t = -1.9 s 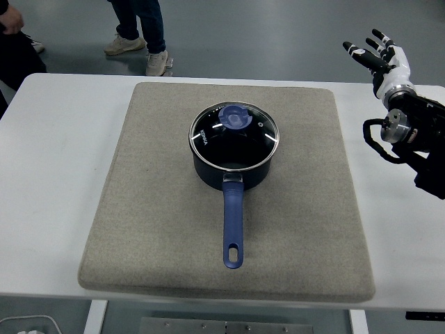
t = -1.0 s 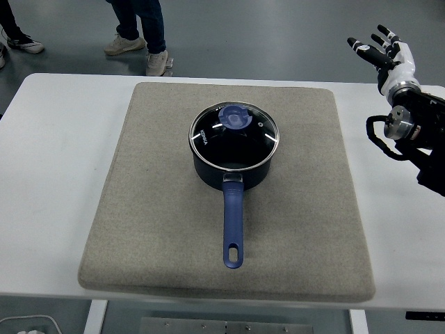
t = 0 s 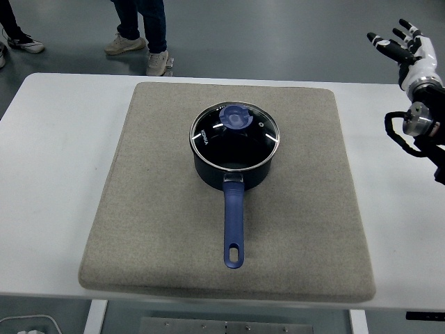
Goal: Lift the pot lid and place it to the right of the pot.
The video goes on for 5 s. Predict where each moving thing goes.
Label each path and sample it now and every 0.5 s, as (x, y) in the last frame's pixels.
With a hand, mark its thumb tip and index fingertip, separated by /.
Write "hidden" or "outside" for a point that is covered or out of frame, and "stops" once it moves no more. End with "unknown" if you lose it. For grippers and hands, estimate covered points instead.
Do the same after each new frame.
white and black robot hand: (369, 35)/(400, 20) outside outside (303, 12)/(268, 0) (284, 54)/(242, 11) (274, 82)/(224, 44) (258, 111)/(207, 81) (260, 123)/(212, 96) (264, 128)/(220, 101) (267, 135)/(224, 107) (259, 134)/(212, 109)

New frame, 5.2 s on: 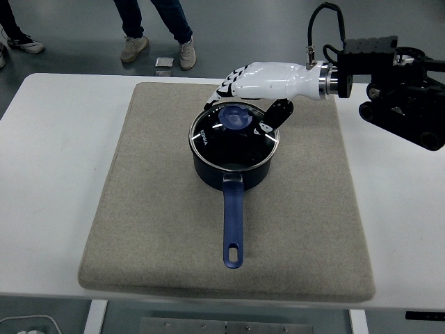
glass lid with blue knob: (234, 134) (234, 134) (234, 134) (234, 134) (233, 134) (232, 135) (234, 136) (236, 138) (236, 137) (236, 128) (263, 100)
white and black robot hand: (254, 132)/(205, 109) (260, 135)/(211, 113) (257, 132)/(208, 112) (254, 135)/(206, 115) (256, 134)/(209, 114) (254, 135)/(212, 117) (254, 136)/(216, 120) (253, 137)/(218, 123) (252, 134)/(218, 120) (253, 125)/(218, 110) (274, 98)/(243, 87)

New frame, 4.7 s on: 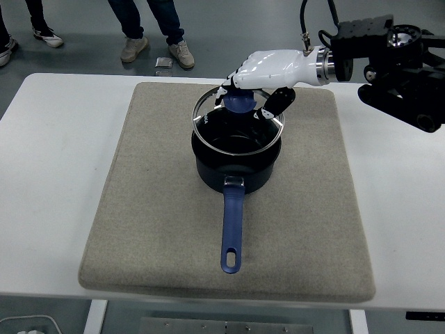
glass lid with blue knob: (238, 118) (277, 90) (308, 96) (330, 111) (333, 125) (334, 139) (338, 148) (330, 150) (324, 152) stops
white and black robot hand: (254, 115)/(218, 104) (285, 88)/(257, 76) (313, 95)/(287, 83) (333, 109)/(308, 98) (338, 123)/(312, 113) (339, 136)/(314, 126) (345, 147)/(320, 135) (339, 149)/(312, 135) (341, 156)/(305, 130) (342, 142)/(306, 114) (334, 103)/(301, 68)

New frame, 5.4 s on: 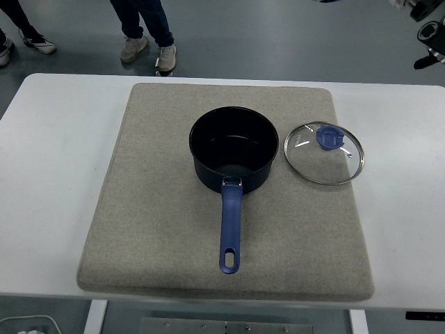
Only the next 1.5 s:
white and black robot hand: outside outside (356, 3)/(370, 0) (347, 1)/(362, 0)

